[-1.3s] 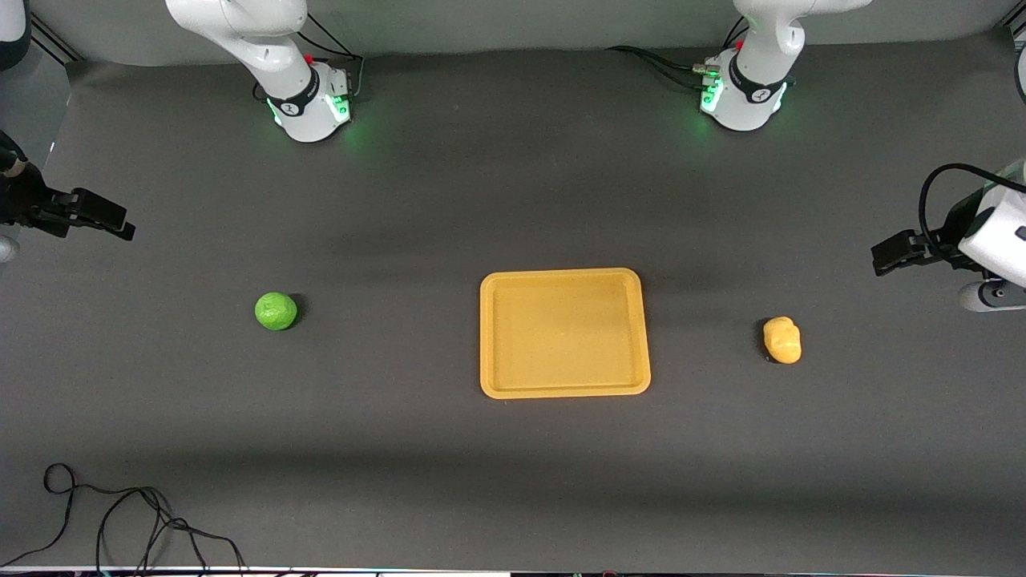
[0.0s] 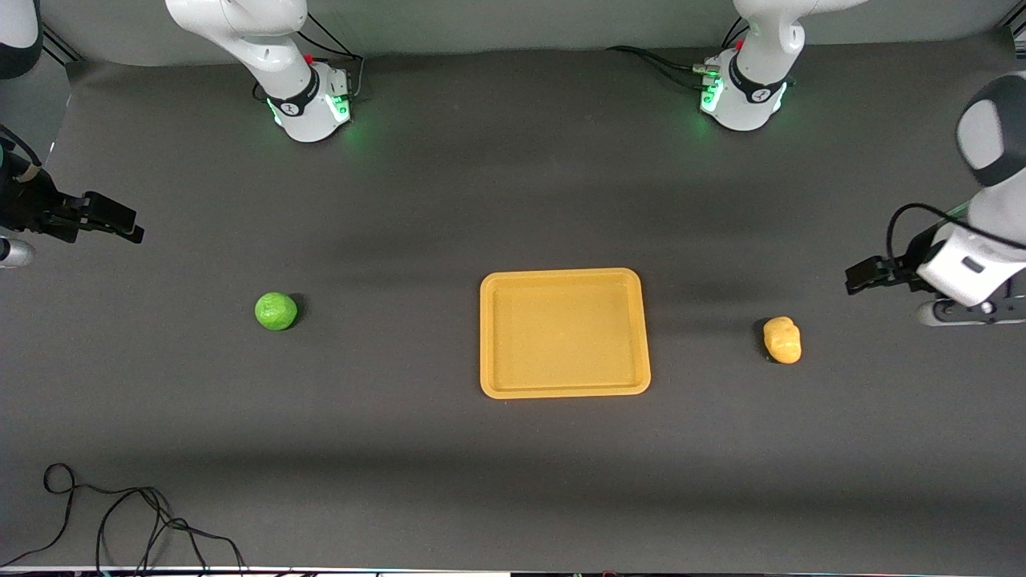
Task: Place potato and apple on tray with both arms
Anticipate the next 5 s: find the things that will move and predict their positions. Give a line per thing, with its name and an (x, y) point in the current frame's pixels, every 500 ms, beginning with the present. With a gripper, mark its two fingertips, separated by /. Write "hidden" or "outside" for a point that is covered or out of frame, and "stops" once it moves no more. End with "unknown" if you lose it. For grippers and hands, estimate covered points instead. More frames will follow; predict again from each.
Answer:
green apple: (276, 311) (276, 311) (276, 311) (276, 311) (278, 311) (278, 313) (311, 324) (359, 344) (419, 348) (483, 345) (541, 343)
yellow potato: (782, 340) (782, 340) (782, 340) (779, 344) (733, 328) hidden hidden hidden hidden hidden (616, 319)
robot's left gripper: (852, 288)/(910, 285) (800, 324)/(848, 322) (764, 340)/(806, 340) (763, 343)/(790, 343) (735, 330)/(765, 327) (618, 312)/(647, 308) (598, 318)/(625, 315) (595, 324)/(638, 318) (678, 331)/(730, 323) (826, 296)/(890, 291) (867, 270)/(932, 269)
robot's right gripper: (79, 237)/(139, 237) (112, 264)/(167, 265) (189, 296)/(235, 296) (240, 305)/(279, 307) (259, 308)/(295, 309) (258, 313)/(289, 313) (288, 322)/(323, 325) (348, 339)/(383, 346) (392, 341)/(427, 349) (508, 331)/(542, 339) (521, 339)/(552, 348)

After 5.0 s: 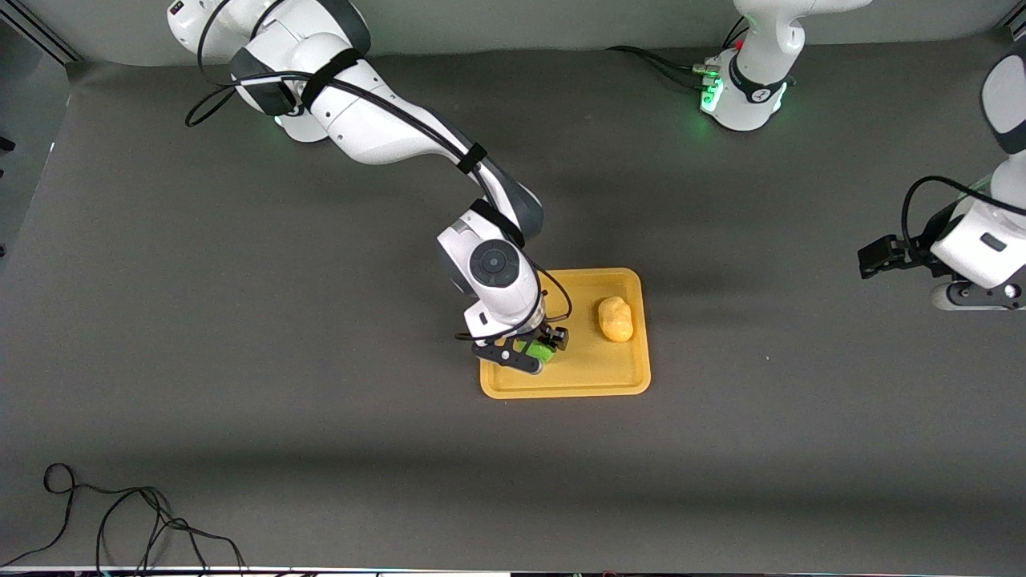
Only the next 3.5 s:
robot's left gripper: (865, 273)/(930, 271) (880, 239)/(949, 238) (878, 239)/(946, 238) (874, 243)/(941, 242) stops
robot's right gripper: (521, 339)/(552, 348) (528, 333)/(559, 343) (524, 330)/(555, 341) (513, 332)/(553, 347) (408, 360)/(456, 377) (261, 337)/(310, 352) (126, 264)/(179, 277) (93, 223)/(151, 231)

